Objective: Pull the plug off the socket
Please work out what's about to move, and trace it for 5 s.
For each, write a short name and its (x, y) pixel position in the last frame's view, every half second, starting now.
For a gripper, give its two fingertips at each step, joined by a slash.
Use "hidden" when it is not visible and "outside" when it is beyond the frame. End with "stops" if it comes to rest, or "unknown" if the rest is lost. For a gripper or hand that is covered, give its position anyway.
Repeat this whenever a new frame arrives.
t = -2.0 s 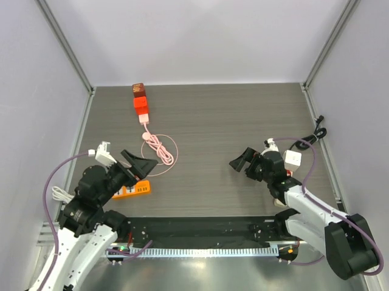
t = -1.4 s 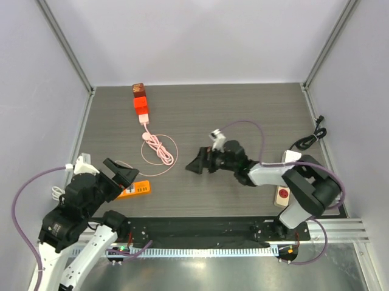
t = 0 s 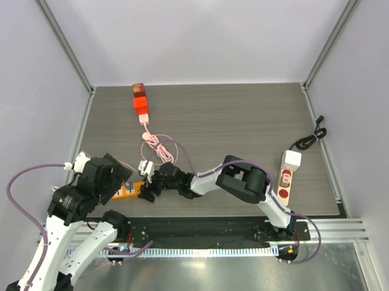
orange power strip: (130, 190) (130, 189) (140, 184) (146, 183) stops
grey plug with pink cable: (129, 186) (131, 184) (140, 180) (147, 179) stops
robot's left gripper: (114, 189)/(130, 171) (117, 191)/(133, 173) (116, 189)/(127, 174) (122, 189)/(132, 176) (133, 187)/(133, 187) (137, 181)/(137, 181) (138, 181)/(138, 180) stops
robot's right gripper: (138, 196)/(143, 182) (138, 193)/(143, 181) (148, 190)/(154, 179) (159, 195)/(167, 178) (156, 196)/(165, 179) (148, 191)/(155, 176) (144, 184)/(149, 173) (144, 184)/(148, 174) (143, 180)/(146, 173) stops

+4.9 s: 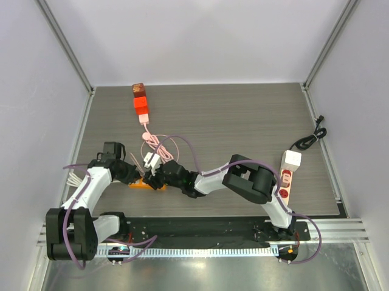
orange power strip: (148, 183) (146, 183) (146, 182) (146, 182) (146, 181) (146, 181) (146, 181) (146, 181) (146, 181) (142, 182) (131, 183)
grey plug with pink cable: (146, 179) (143, 178) (144, 174) (164, 159) (185, 144) (228, 110) (226, 124) (225, 127) stops
robot's left gripper: (140, 180)/(140, 180) (140, 179)/(140, 179) (140, 178)/(140, 178) (139, 178)/(139, 178) (132, 180)/(135, 176) (136, 178)/(144, 166) (133, 183)/(146, 166) (152, 184)/(168, 172) (168, 177)/(179, 170) (164, 179)/(171, 174) (138, 184)/(147, 175)
robot's right gripper: (143, 180)/(147, 173) (142, 180)/(146, 173) (142, 175)/(145, 169) (143, 172)/(147, 166) (172, 147)/(178, 143) (224, 108)/(231, 109) (221, 127)/(227, 128) (220, 129)/(225, 130) (222, 127)/(233, 129) (229, 124)/(243, 126) (230, 125)/(244, 127)

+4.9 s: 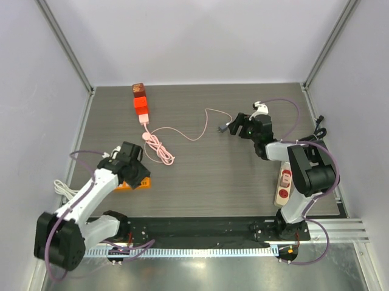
beige power strip with red sockets: (285, 179) (285, 179) (285, 179) (285, 179) (285, 179) (285, 179) (285, 179) (285, 179) (279, 177) (264, 172) (253, 168)
robot's left gripper: (141, 183)/(148, 176) (144, 170)/(157, 160) (194, 156)/(211, 155) (211, 164)/(226, 166) (208, 170)/(223, 174) (210, 170)/(225, 174) (211, 170)/(226, 174) (210, 169)/(225, 173) (209, 168)/(223, 172) (208, 167)/(221, 171) (206, 166)/(220, 171)
robot's right gripper: (230, 125)/(243, 127) (234, 121)/(249, 124) (259, 134)/(279, 142) (286, 142)/(304, 156) (284, 151)/(303, 164) (282, 155)/(300, 167) (280, 159)/(297, 170) (279, 162)/(293, 172) (273, 160)/(287, 169) (262, 157)/(276, 167) (244, 152)/(259, 162)

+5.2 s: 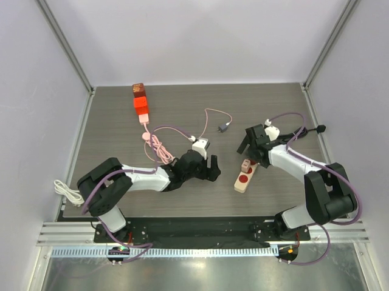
beige power strip with red sockets: (250, 166) (250, 166) (250, 166) (250, 166) (250, 166) (250, 166) (251, 166) (253, 165) (259, 164) (262, 164) (263, 163)
robot's left gripper: (205, 167)/(220, 172) (221, 173)/(234, 179) (226, 175)/(237, 180) (232, 176)/(240, 180) (235, 178)/(241, 180) (237, 178)/(241, 180) (237, 178)/(241, 180) (240, 178)/(244, 179) (246, 177)/(249, 178) (249, 178)/(253, 179) (249, 177)/(253, 178)
robot's right gripper: (242, 152)/(259, 161) (250, 145)/(270, 153) (245, 151)/(266, 156) (244, 159)/(260, 165) (242, 163)/(251, 168) (243, 164)/(251, 168) (244, 164)/(252, 168) (247, 163)/(254, 166) (252, 163)/(258, 165) (257, 164)/(263, 166) (257, 164)/(263, 166)

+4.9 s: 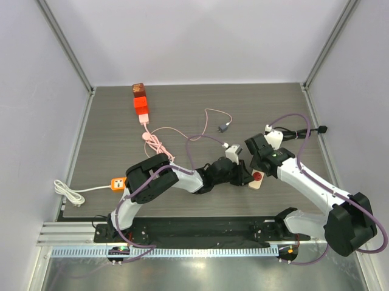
beige power strip with red sockets: (263, 163) (263, 163) (263, 166) (263, 167) (263, 168) (265, 169) (269, 171) (269, 172) (266, 171) stops
robot's left gripper: (249, 177)/(253, 178) (250, 177)/(256, 178) (252, 179)/(257, 180) (247, 178)/(255, 180) (251, 177)/(257, 178) (254, 179)/(259, 179) (258, 180)/(263, 180) (253, 180)/(263, 181) (256, 181)/(262, 182) stops
robot's right gripper: (257, 164)/(263, 166) (257, 164)/(264, 166) (259, 166)/(265, 168) (256, 168)/(262, 170) (256, 168)/(263, 170) (259, 171)/(265, 173) (263, 172)/(269, 174) (263, 173)/(269, 175) (260, 171)/(266, 174) (260, 171)/(266, 174) (262, 170)/(268, 173)

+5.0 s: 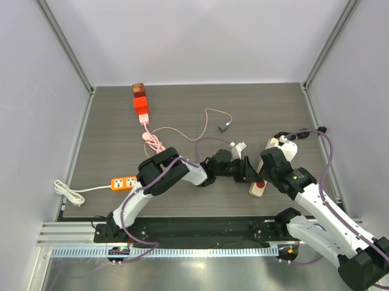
beige power strip with red sockets: (266, 169) (269, 166) (271, 164) (269, 164) (262, 167) (257, 171) stops
robot's left gripper: (257, 180)/(261, 180) (261, 179)/(264, 178) (262, 178)/(265, 177) (263, 176)/(266, 175) (252, 181)/(260, 179) (238, 174)/(249, 173) (232, 173)/(239, 173) (244, 183)/(244, 183) (242, 183)/(242, 183) (253, 183)/(253, 183) (255, 183)/(255, 183)
robot's right gripper: (262, 170)/(268, 173) (264, 168)/(271, 171) (266, 167)/(273, 170) (266, 165)/(273, 167) (260, 169)/(266, 171) (254, 172)/(260, 174) (247, 172)/(258, 175) (248, 172)/(257, 175) (249, 173)/(257, 175) stops

